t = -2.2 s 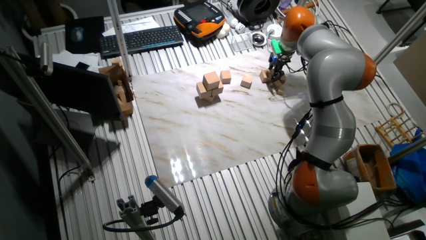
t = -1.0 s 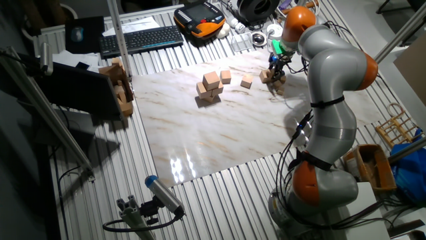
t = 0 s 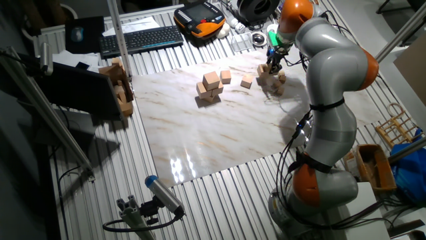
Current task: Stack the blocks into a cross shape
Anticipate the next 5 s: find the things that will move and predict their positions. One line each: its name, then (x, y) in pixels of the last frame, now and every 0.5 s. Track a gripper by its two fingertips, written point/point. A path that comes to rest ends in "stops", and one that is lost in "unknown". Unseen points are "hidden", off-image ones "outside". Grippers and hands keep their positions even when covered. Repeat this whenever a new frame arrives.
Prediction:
long wooden block: (268, 70) (262, 70) (257, 70) (256, 72) (256, 72) (255, 72) (253, 73) (251, 74) stops
gripper: (267, 66)/(269, 73) (260, 64)/(263, 72) (255, 67)/(257, 75) (254, 68)/(257, 76) (254, 68)/(258, 75) (253, 68)/(257, 76) (251, 69)/(254, 77) (248, 70)/(252, 78) stops

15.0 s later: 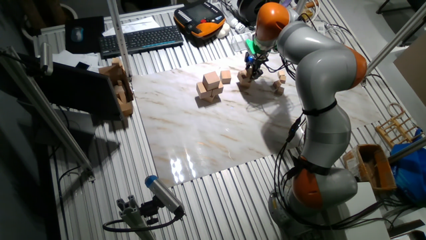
gripper: (246, 71)/(250, 78) (246, 71)/(250, 79) (246, 68)/(252, 80) (246, 65)/(253, 78) (245, 62)/(251, 76) (244, 63)/(250, 77) (245, 65)/(250, 75) (248, 67)/(250, 70) (249, 69)/(249, 69) (245, 69)/(245, 69) (237, 73)/(237, 73)

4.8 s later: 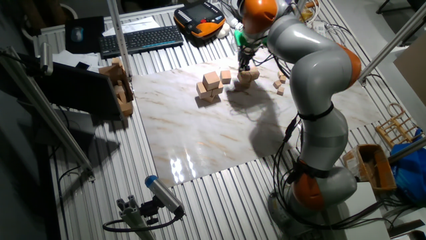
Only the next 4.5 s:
gripper: (240, 71)/(240, 71) (234, 76)/(234, 76) (232, 78)/(232, 79) (232, 77)/(232, 79) (232, 78)/(232, 78) (232, 78)/(232, 78) (229, 74)/(229, 74) (226, 71)/(227, 73) (225, 68)/(227, 75) (224, 65)/(228, 78)

